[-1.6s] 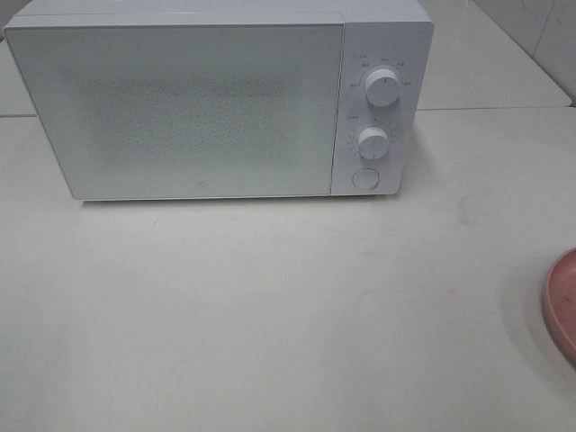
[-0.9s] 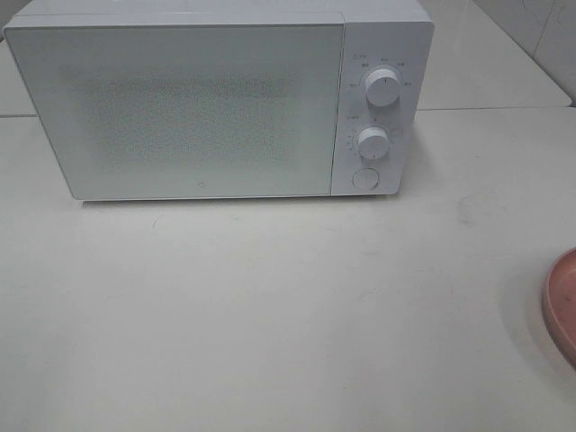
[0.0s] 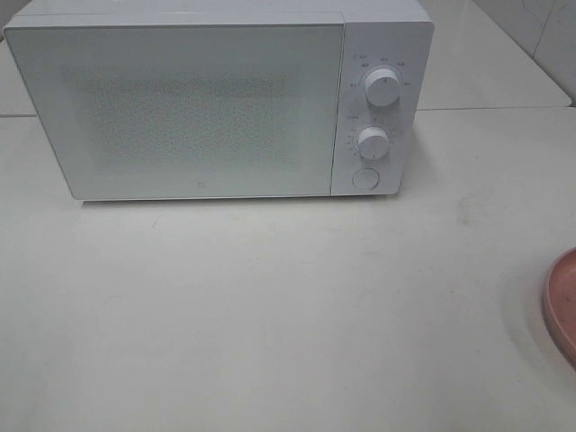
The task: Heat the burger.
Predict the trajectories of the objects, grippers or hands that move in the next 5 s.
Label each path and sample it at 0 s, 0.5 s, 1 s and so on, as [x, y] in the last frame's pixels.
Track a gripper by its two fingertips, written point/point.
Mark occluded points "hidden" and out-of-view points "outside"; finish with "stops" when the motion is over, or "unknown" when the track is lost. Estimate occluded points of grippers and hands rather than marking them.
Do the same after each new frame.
black robot gripper: outside outside outside [547, 91]/[574, 82] [514, 120]/[574, 111] [480, 156]/[557, 148] [441, 186]/[518, 182] [411, 205]/[485, 203] [407, 193]/[469, 203] [425, 180]/[459, 214] [432, 190]/[432, 213]

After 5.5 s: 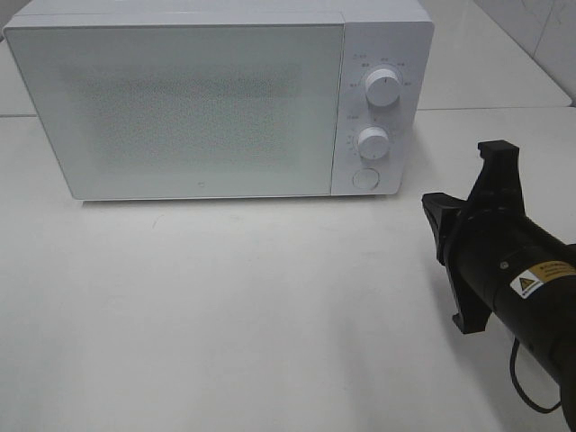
white microwave door: [186, 112] [186, 112] [186, 112] [186, 112] [186, 112] [186, 112] [186, 112] [186, 112] [182, 121] [150, 168] [116, 197]
black robot gripper: [427, 197]/[428, 203] [441, 202]/[442, 208] [406, 207]/[407, 212] [382, 198]/[383, 203] [365, 188]/[365, 193] [363, 181]/[363, 186] [363, 177]/[363, 182] [364, 177]/[364, 181] [364, 175]/[364, 180] [364, 176]/[364, 181] [362, 181]/[362, 185]

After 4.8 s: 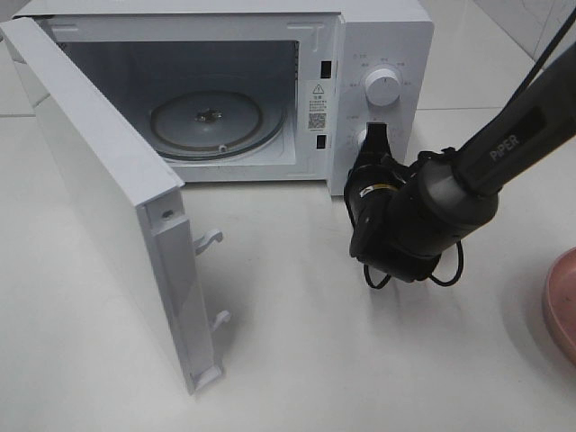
white microwave door: [121, 194] [110, 200] stops
black robot gripper: [364, 177]/[364, 182] [359, 186]/[359, 191] [330, 185]/[330, 191] [321, 202]/[326, 208] [389, 296]/[422, 295] [446, 326]/[492, 321] [498, 313]/[545, 306] [526, 315]/[574, 305] [521, 336]/[574, 324] [525, 342]/[574, 331] [539, 341]/[573, 332]

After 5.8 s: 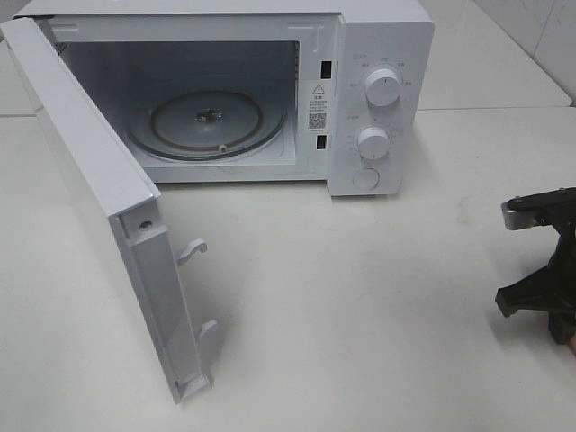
pink plate: [574, 308] hidden hidden hidden [574, 252] [574, 244] [552, 235] [511, 229] [478, 229] [439, 230] [397, 231]
burger: hidden hidden hidden hidden hidden hidden hidden [513, 194] [490, 193] [440, 191] [386, 189]
black robot gripper: [560, 339]/[571, 335] [559, 327]/[569, 323] [559, 314]/[568, 310] [562, 303]/[570, 300] [564, 292]/[571, 289] [544, 280]/[552, 276] [520, 278]/[527, 271] [499, 280]/[503, 272] [483, 282]/[487, 273] [460, 281]/[464, 272] [434, 278]/[438, 269]

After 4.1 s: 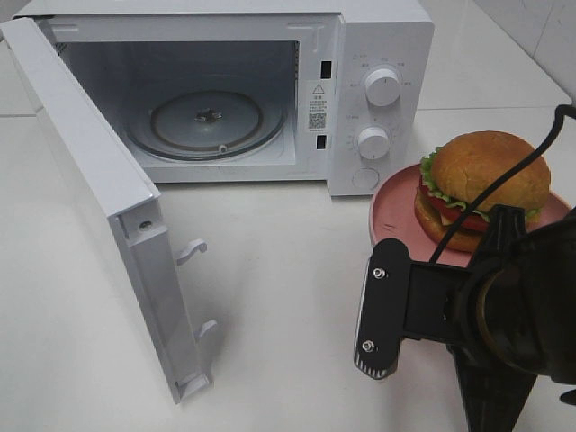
pink plate: [472, 229] [431, 230] [389, 231] [347, 232] [339, 223] [333, 217] [323, 213] [315, 202] [275, 168] [247, 160] [222, 149]
burger: [482, 193] [429, 190] [376, 188] [322, 186] [315, 178] [306, 174] [297, 171] [290, 161] [256, 123] [230, 120] [207, 112]
black robot gripper: [481, 283]/[485, 274] [455, 280]/[459, 271] [428, 278]/[432, 269] [402, 275]/[406, 266] [404, 259]/[408, 250] [407, 247]/[410, 238] [403, 238]/[406, 229] [395, 220]/[399, 212] [353, 184]/[356, 175] [317, 174]/[321, 166] [286, 163]/[290, 155]

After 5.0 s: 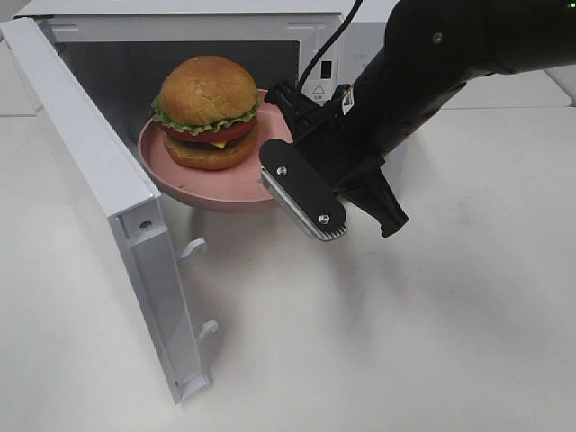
pink plate: [222, 149] [210, 140] [202, 131] [202, 122] [202, 116] [200, 114] stops
burger: [207, 112] [198, 102] [192, 94] [193, 88] [196, 82] stops
black robot gripper: [286, 163]/[290, 155] [268, 152]/[271, 144] [252, 142]/[255, 134] [243, 133]/[246, 125] [239, 127]/[242, 120] [235, 125]/[237, 118] [231, 123]/[233, 116] [227, 129]/[228, 110] [230, 144]/[229, 110] [254, 171]/[254, 108] [283, 173]/[286, 103]

